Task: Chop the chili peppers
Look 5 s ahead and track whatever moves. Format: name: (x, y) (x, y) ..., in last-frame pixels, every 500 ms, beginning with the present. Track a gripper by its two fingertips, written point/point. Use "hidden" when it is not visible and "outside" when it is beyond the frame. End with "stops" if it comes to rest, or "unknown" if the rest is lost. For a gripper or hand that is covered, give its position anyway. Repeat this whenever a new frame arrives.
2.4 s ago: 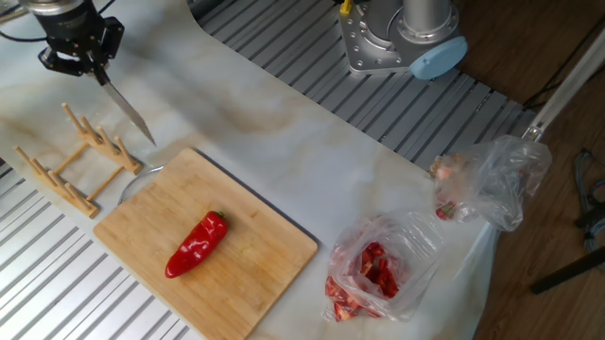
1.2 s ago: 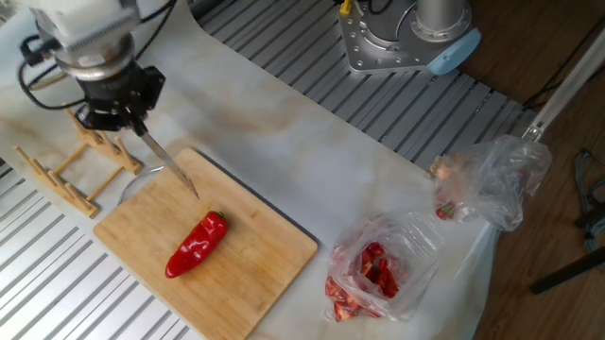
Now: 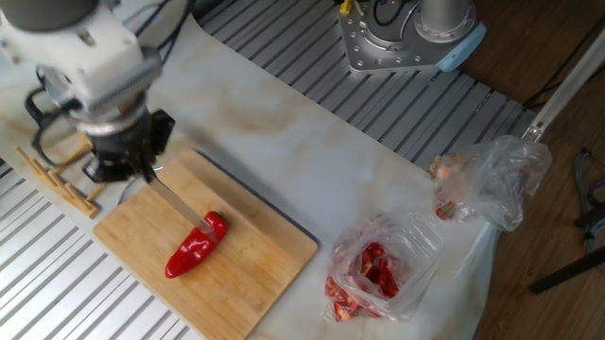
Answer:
steel knife with black handle: (166, 194) (184, 209) (199, 222) (204, 227) (195, 239) (177, 241) (180, 230) (201, 222) (197, 229) (187, 239) (185, 254)
gripper: (148, 171)/(147, 172) (169, 193)/(168, 193) (182, 205)/(182, 205) (186, 209)/(185, 210) (179, 221)/(178, 222) (154, 225)/(154, 226) (165, 207)/(164, 208) (185, 206)/(185, 207) (175, 211)/(175, 212) (169, 223)/(168, 224) (168, 239)/(167, 240)

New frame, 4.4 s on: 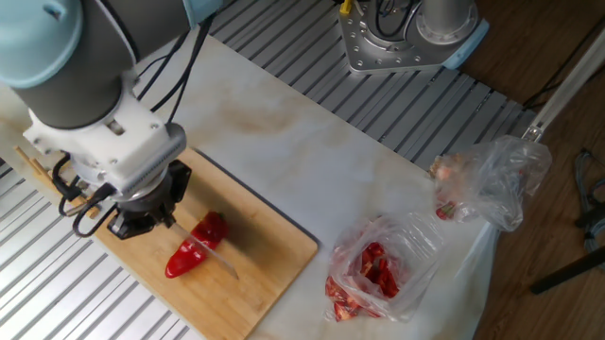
steel knife with black handle: (187, 236) (185, 252) (185, 262) (185, 267) stops
gripper: (169, 218)/(169, 219) (167, 235)/(167, 235) (168, 245)/(168, 246) (169, 250)/(168, 251) stops

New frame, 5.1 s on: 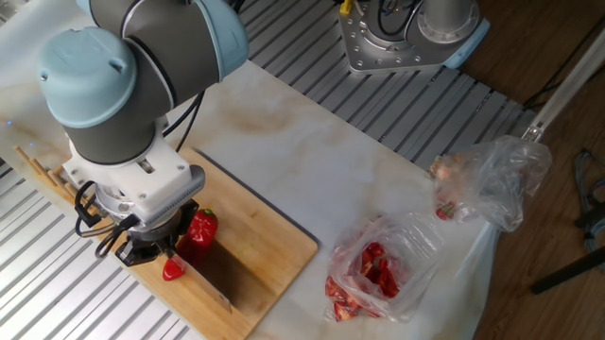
gripper: (170, 251)/(169, 251) (171, 252)/(171, 252) (174, 249)/(173, 250) (176, 248)/(175, 249) (180, 246)/(180, 247) (179, 243)/(179, 244) (178, 242)/(177, 243) (180, 244)/(179, 245) (179, 244)/(179, 244) (175, 241)/(174, 242) (173, 240)/(172, 241)

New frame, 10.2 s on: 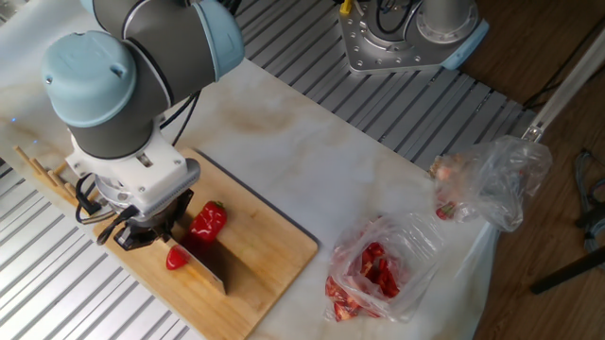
steel knife with black handle: (181, 251) (181, 251) (182, 253) (185, 255) (185, 255) (184, 245) (187, 235) (191, 228) (195, 235) (199, 239) (199, 239)
gripper: (165, 234)/(165, 235) (164, 232)/(164, 233) (168, 236)/(168, 237) (174, 239)/(173, 239) (171, 238)/(170, 239) (168, 226)/(168, 227) (173, 210)/(173, 211) (176, 210)/(176, 210) (180, 218)/(180, 218) (184, 222)/(184, 223) (185, 223)/(184, 224)

